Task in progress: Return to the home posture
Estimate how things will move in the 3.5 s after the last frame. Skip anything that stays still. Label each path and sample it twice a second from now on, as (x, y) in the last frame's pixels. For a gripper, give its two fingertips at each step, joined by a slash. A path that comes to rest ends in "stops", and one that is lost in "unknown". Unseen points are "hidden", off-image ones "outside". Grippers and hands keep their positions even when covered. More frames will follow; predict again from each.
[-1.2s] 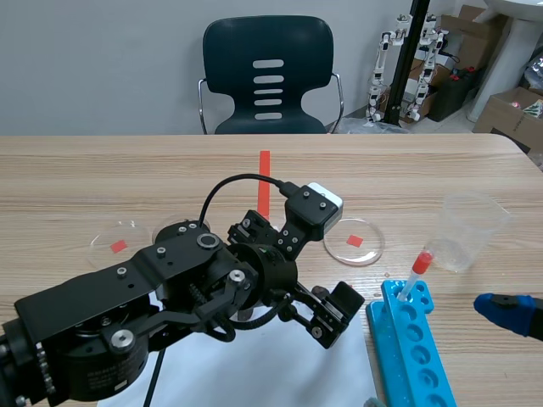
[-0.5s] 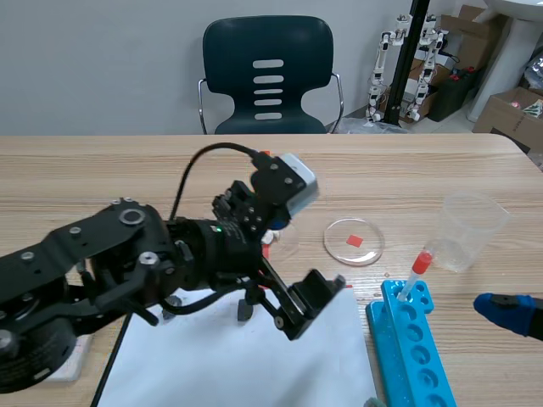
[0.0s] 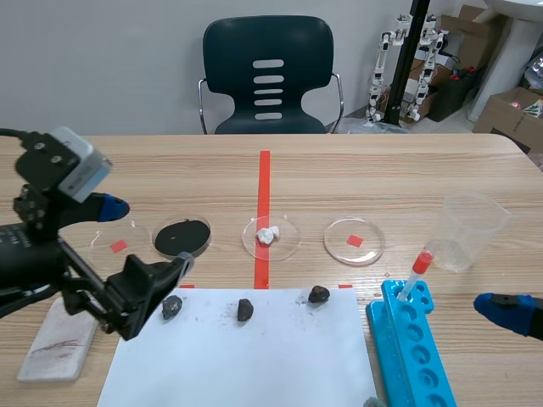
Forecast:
robot's left gripper: (130, 214)/(187, 257) (97, 249)/(167, 303) (63, 270)/(141, 323) (64, 269)/(141, 322) (63, 272)/(140, 326) stops

